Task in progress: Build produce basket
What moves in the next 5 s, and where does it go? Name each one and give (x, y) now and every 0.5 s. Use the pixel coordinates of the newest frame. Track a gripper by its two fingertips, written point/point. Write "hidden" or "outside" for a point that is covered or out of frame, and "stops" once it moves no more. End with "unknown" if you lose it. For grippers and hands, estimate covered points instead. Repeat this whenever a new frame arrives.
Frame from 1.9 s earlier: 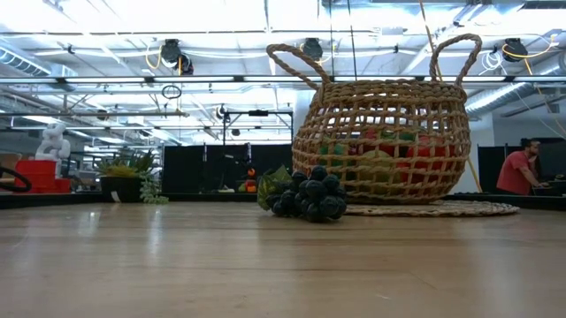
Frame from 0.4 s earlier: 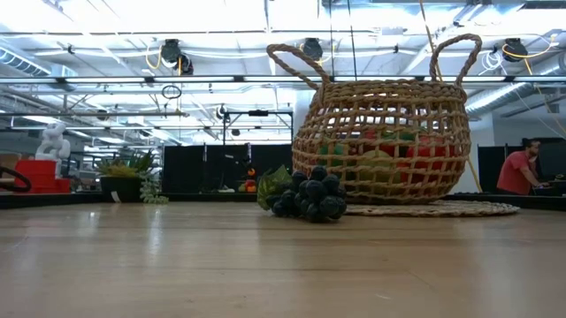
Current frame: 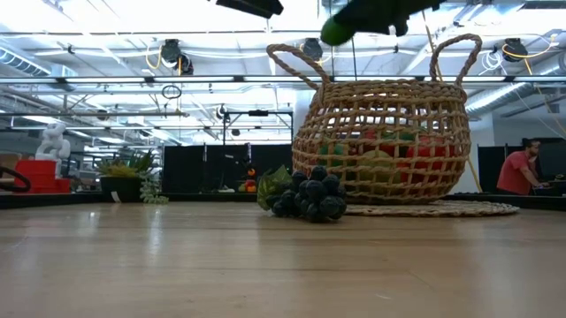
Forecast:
green lime: (337, 31) (355, 48) (364, 92) (371, 109) (370, 124) (368, 138) stops
robot's left gripper: (274, 14)/(283, 11) (274, 27)/(284, 24) (275, 29)/(284, 26) (275, 29)/(285, 25) (275, 28)/(285, 24) (274, 31)/(283, 28) (260, 52)/(267, 48) (260, 84)/(265, 80) (260, 143)/(266, 143) (263, 191)/(261, 202) (278, 194)/(275, 203)
robot's right gripper: (337, 17)/(345, 26) (352, 39)/(356, 43) (362, 86)/(364, 84) (371, 104)/(372, 102) (371, 106)/(373, 102) (371, 85)/(374, 84) (394, 26)/(391, 38) (435, 20)/(413, 37) (436, 30)/(409, 42) (439, 42)/(411, 52) (419, 34)/(397, 39)

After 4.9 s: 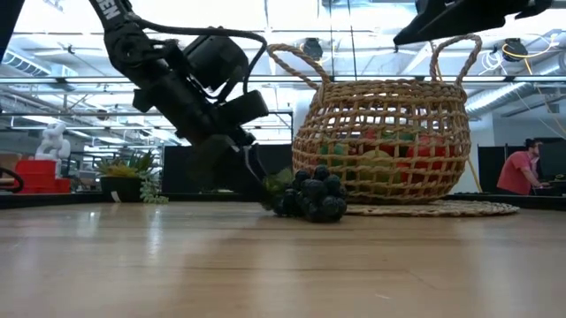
dark grape bunch with leaves: (306, 194) (312, 194) (315, 193) (314, 192) (298, 154) (315, 70) (327, 21) (332, 7) (335, 2) (335, 2) hidden
robot's left gripper: (274, 192)/(269, 201) (285, 202)/(283, 214) (285, 204)/(284, 209) (285, 196)/(285, 196) (292, 130)/(292, 130) (311, 39)/(311, 40) outside outside outside outside outside
robot's right gripper: (421, 38)/(399, 43) (421, 39)/(398, 42) (428, 67)/(403, 64) (411, 85)/(398, 76) (399, 62)/(390, 60) (386, 31)/(382, 36) (386, 28)/(381, 34) (389, 39)/(383, 41) (393, 48)/(385, 47) (395, 54)/(387, 51) (395, 54)/(387, 51)

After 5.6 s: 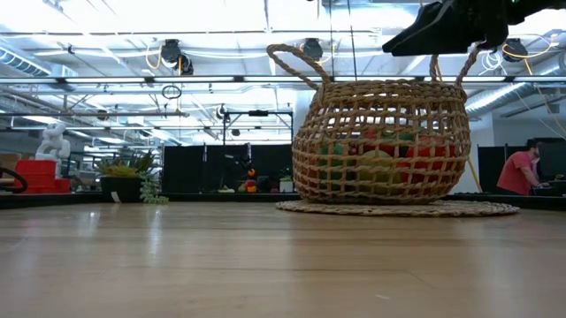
robot's right gripper: (395, 52)/(386, 50) (403, 12)/(390, 13) outside outside outside outside outside outside/(356, 4) outside/(356, 2) outside/(357, 3) outside/(358, 7)

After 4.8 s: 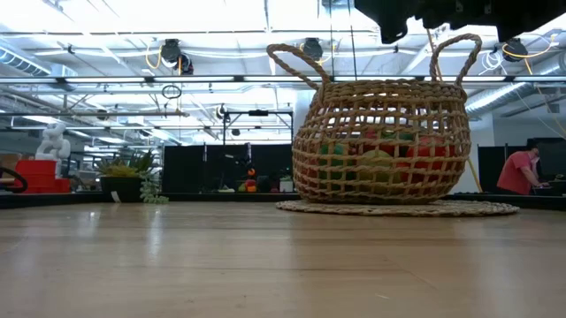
dark grape bunch with leaves: hidden hidden hidden hidden hidden hidden (377, 4) (383, 18) (386, 42) (386, 57) (399, 75)
robot's left gripper: outside outside outside outside outside outside outside outside (377, 28)/(377, 28) (375, 46)/(375, 46) (395, 61)/(395, 61)
robot's right gripper: outside/(359, 5) outside/(358, 11) outside/(358, 10) outside/(361, 6) outside outside outside outside/(405, 3) outside/(412, 5) stops

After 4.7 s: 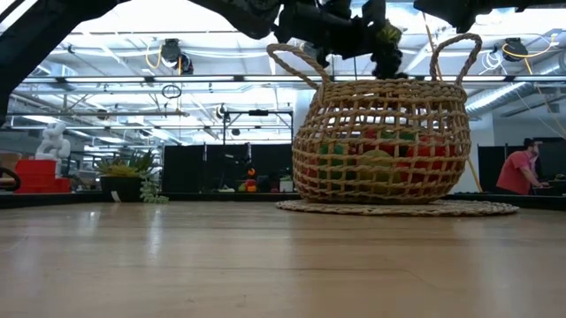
dark grape bunch with leaves: (387, 60) (401, 87) (394, 118) (394, 121) (394, 121) (392, 126) (391, 131) stops
robot's left gripper: (378, 47)/(378, 47) (395, 66)/(395, 66) (381, 77)/(389, 74) (351, 19)/(366, 11) (384, 27)/(389, 25) outside outside outside outside outside (244, 27)/(245, 26)
robot's right gripper: outside/(414, 4) outside/(413, 6) outside/(413, 7) outside/(413, 10) (410, 10)/(413, 19) (376, 29)/(380, 28) (394, 85)/(393, 85) (375, 111)/(375, 110) (372, 49)/(372, 49) (388, 11)/(388, 11) (425, 56)/(425, 57)

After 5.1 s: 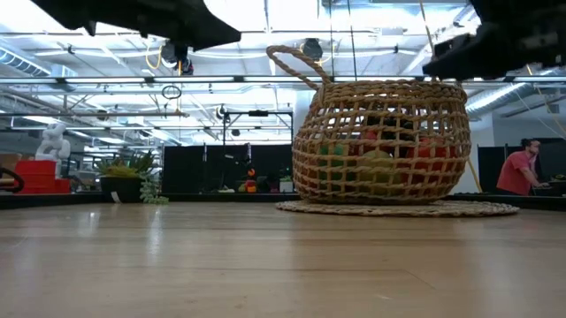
robot's left gripper: (242, 36)/(243, 35) (229, 67)/(229, 66) (212, 85)/(212, 84) (190, 84)/(190, 83) (172, 98)/(172, 98) (160, 64)/(160, 64) (151, 67)/(151, 67) (147, 65)/(147, 65) (139, 77)/(139, 77) stops
robot's right gripper: (428, 65)/(427, 66) (442, 68)/(440, 69) (442, 78)/(441, 78) (442, 75)/(441, 76) (443, 70)/(442, 71) (444, 62)/(443, 63) (445, 64)/(443, 65) (444, 65)/(443, 66) (441, 68)/(440, 69) (449, 55)/(448, 56) (465, 51)/(464, 51)

